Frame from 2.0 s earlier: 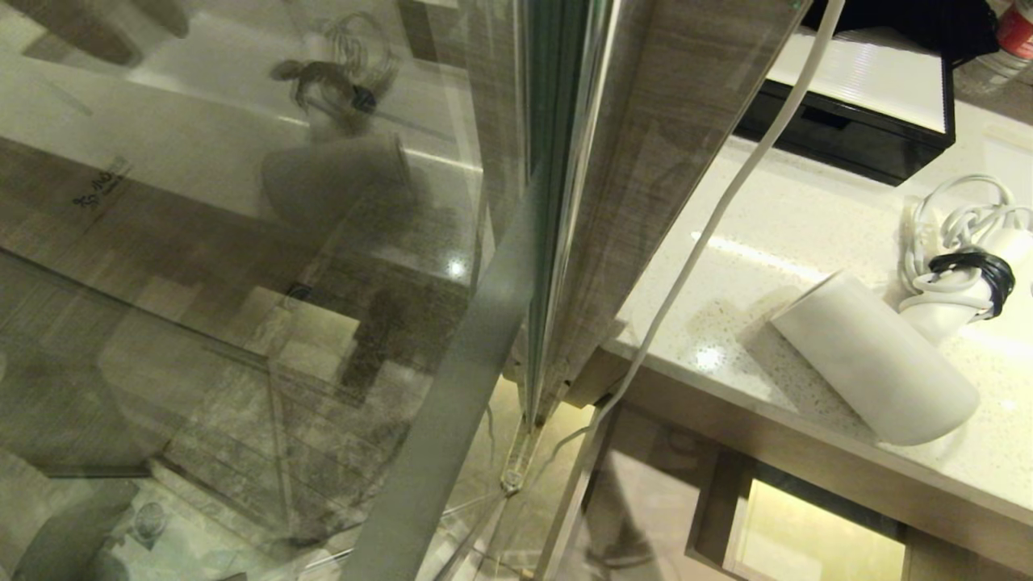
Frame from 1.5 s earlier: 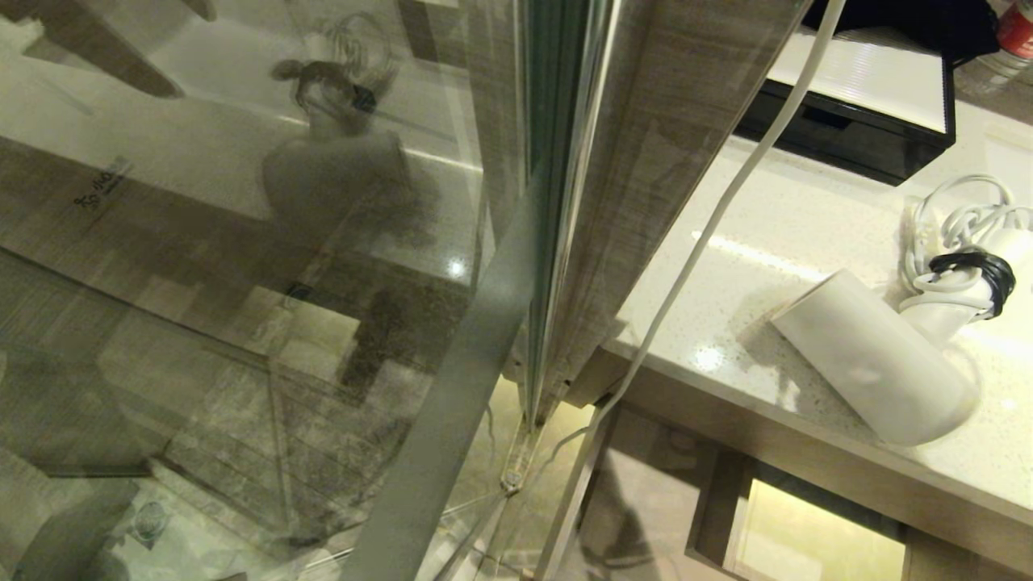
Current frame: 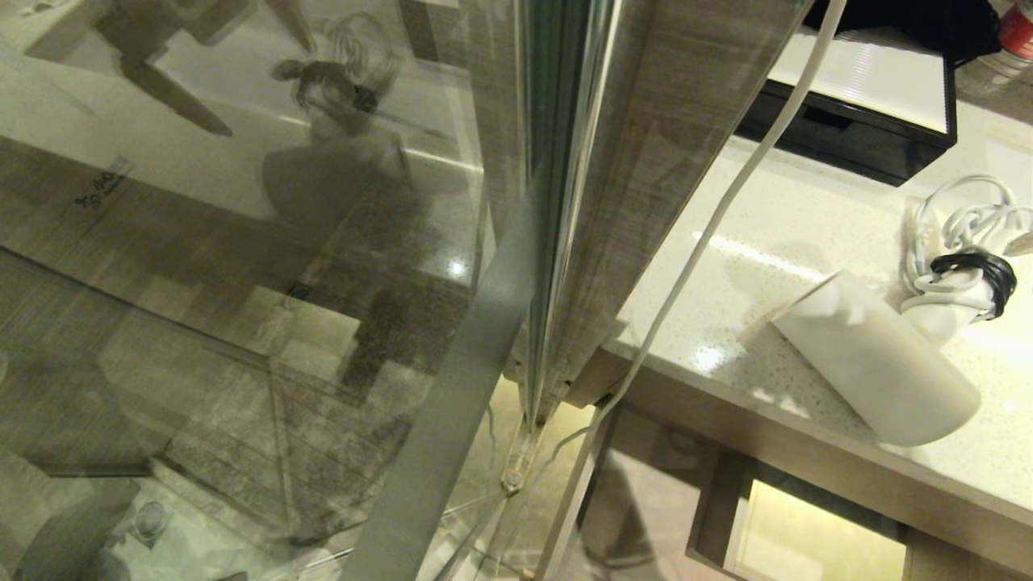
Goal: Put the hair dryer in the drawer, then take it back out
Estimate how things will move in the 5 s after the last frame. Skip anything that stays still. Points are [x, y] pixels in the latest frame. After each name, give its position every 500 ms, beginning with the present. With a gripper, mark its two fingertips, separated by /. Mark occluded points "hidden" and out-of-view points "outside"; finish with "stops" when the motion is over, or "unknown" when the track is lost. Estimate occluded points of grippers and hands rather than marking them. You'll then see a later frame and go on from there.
white hair dryer: [915, 326] [915, 326] [915, 326] [912, 321] [912, 321] [910, 317] [908, 314] [906, 309] [920, 288] [980, 251] [1025, 234]
robot's right gripper: outside/[996, 245] [1004, 392]/[941, 250] [989, 394]/[914, 261] [963, 393]/[885, 269] [960, 389]/[882, 272] [924, 383]/[852, 274] [905, 381]/[837, 275] [887, 358]/[850, 298] [904, 338]/[885, 291] [957, 311]/[956, 262] outside

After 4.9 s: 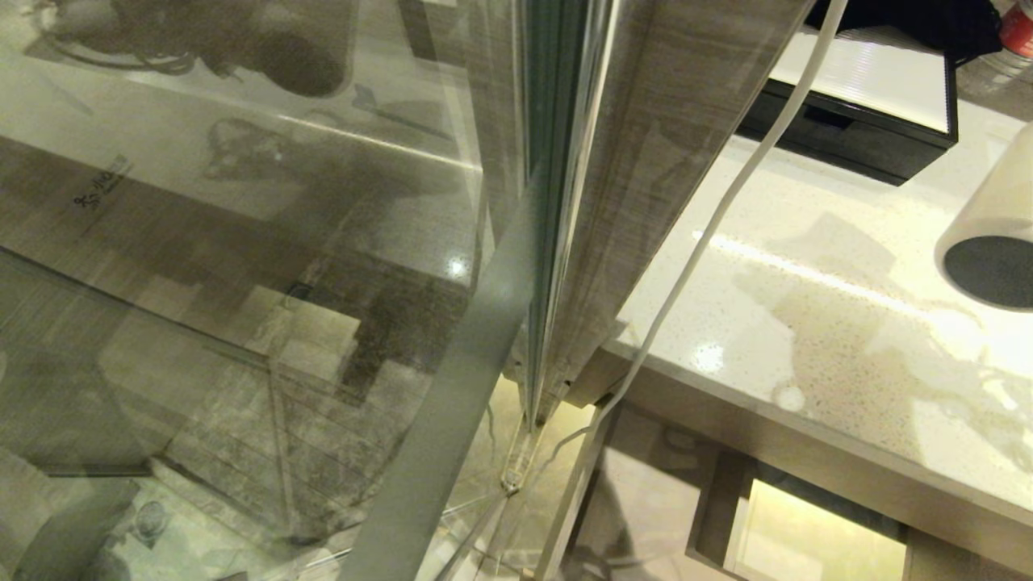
wooden drawer: [799, 536] [796, 525] [792, 514] [787, 491] [781, 460] [775, 428] [776, 414] [778, 401] [788, 392] [803, 385] [822, 391]

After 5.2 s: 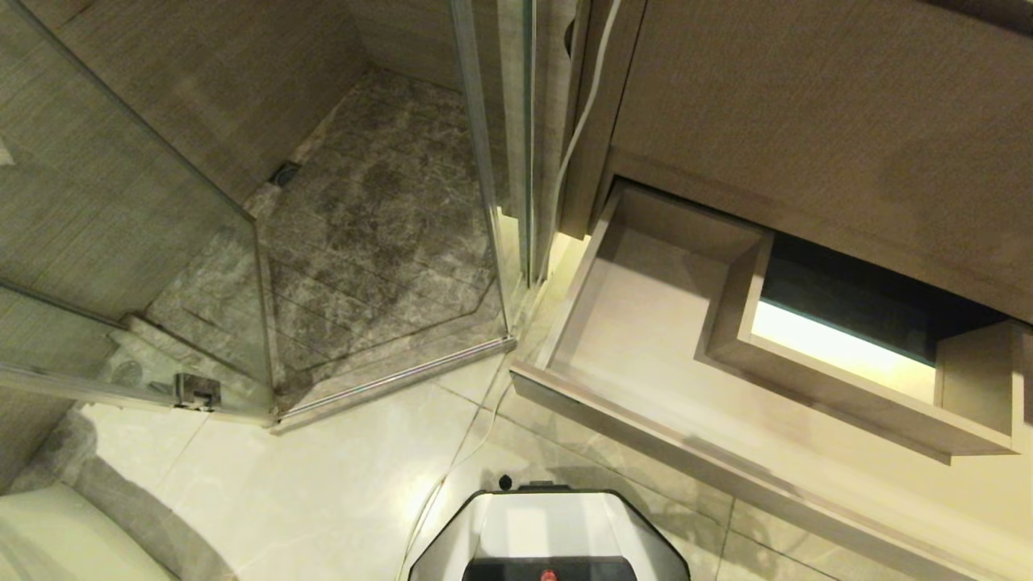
white hair dryer: hidden hidden hidden hidden hidden hidden hidden hidden [1016, 267] [989, 269] [949, 265]
wooden drawer: [831, 397] [848, 411] [818, 389] [800, 379] [788, 373] [689, 345] [654, 339] stops
robot's right gripper: outside outside outside outside outside outside outside outside [992, 299]/[1031, 287] [945, 279]/[979, 270] [897, 256]/[927, 248]

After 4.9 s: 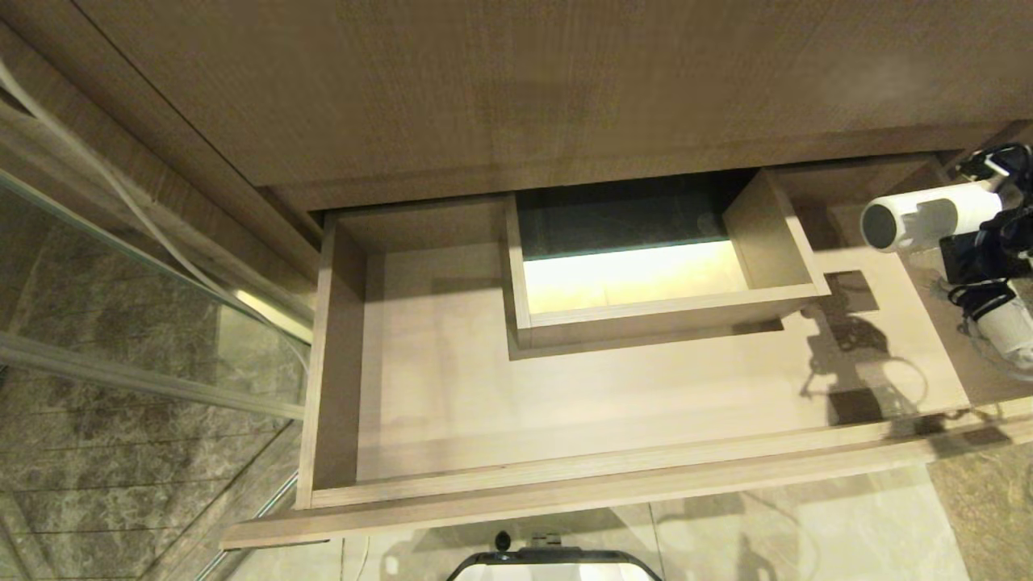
white hair dryer: [962, 263] [915, 272] [883, 284] [880, 284] [877, 284] [876, 284] [876, 284] [876, 284] [876, 284] [876, 284] [855, 239]
wooden drawer: [654, 339] [654, 339] [654, 339] [654, 339] [654, 339] [654, 339] [654, 339] [654, 339] [654, 339] [654, 339] [645, 300]
robot's right gripper: [909, 256]/[940, 248] [870, 258]/[897, 251] [847, 268]/[872, 260] [846, 262]/[895, 242] [900, 262]/[973, 240] [1013, 309]/outside outside outside outside [981, 467]/[983, 467] [958, 408]/[960, 407]

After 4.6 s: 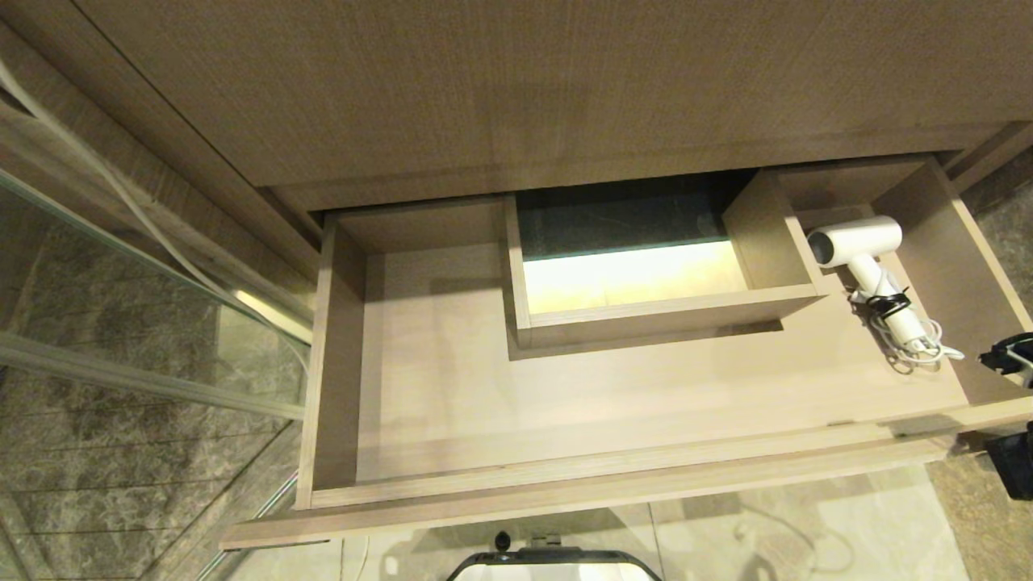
white hair dryer: [876, 284] [850, 228] [823, 171] hidden hidden hidden hidden hidden hidden hidden hidden
wooden drawer: [654, 339] [643, 290] [633, 242] [626, 197] stops
robot's right gripper: [974, 456]/[976, 456] [957, 391]/[959, 391] [952, 255]/[954, 254] [944, 275]/[946, 274] [973, 316]/[975, 315] [1022, 371]/[1025, 370] outside outside stops

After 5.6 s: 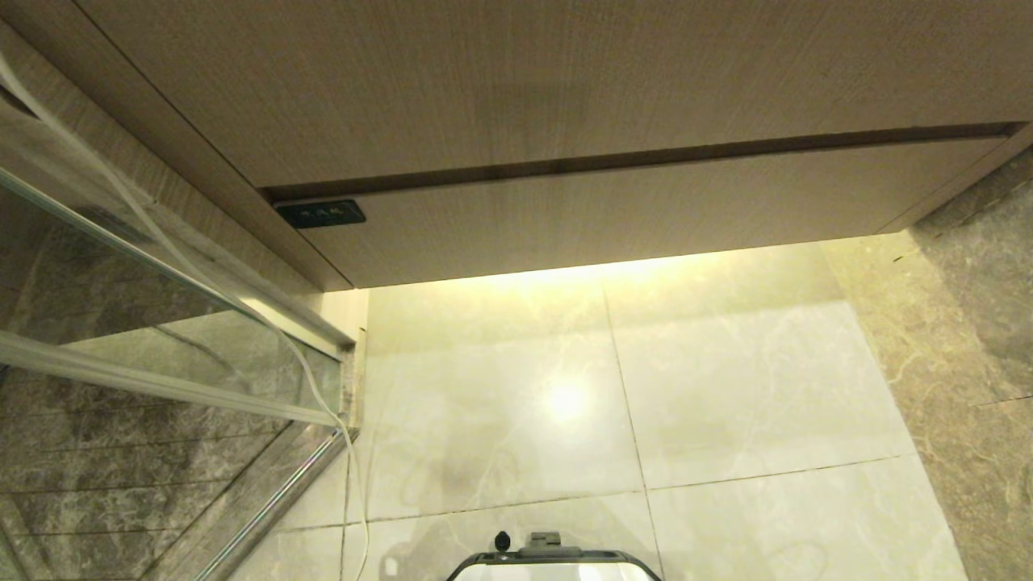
robot's right gripper: outside outside outside [1029, 267]/[1031, 266] [853, 349]/[885, 298] [803, 275]/[850, 197] [759, 274]/[789, 188] [743, 258]/[766, 171] [720, 283]/[733, 198] [696, 259]/[710, 174] [679, 242]/[692, 161]

